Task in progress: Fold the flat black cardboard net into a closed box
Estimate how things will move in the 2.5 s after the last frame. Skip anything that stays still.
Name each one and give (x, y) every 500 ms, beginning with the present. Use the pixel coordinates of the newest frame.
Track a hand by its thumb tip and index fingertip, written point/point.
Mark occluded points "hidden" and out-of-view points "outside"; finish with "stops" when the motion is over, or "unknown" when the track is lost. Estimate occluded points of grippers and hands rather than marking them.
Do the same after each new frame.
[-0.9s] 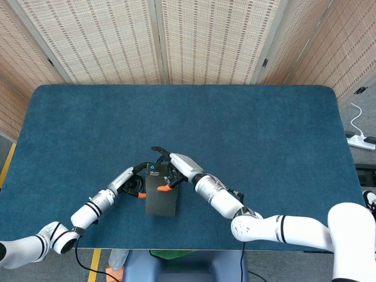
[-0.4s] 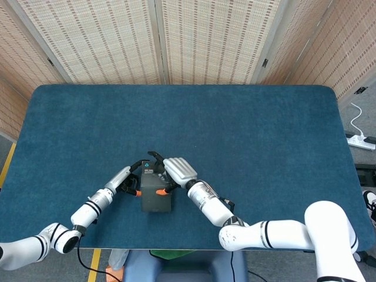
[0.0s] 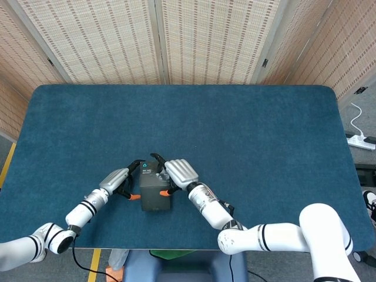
black cardboard box: (156, 186) (156, 185) (155, 179) (155, 178) (157, 182) (157, 182)
left robot hand: (140, 197)/(145, 161) (122, 187)/(127, 151) (117, 188)/(122, 150) (116, 189)/(120, 150) (106, 185)/(107, 147) (88, 180)/(83, 142)
right robot hand: (160, 193)/(151, 155) (162, 194)/(147, 162) (164, 191)/(150, 178) (164, 191)/(150, 178) (179, 187)/(163, 166) (213, 177)/(200, 150)

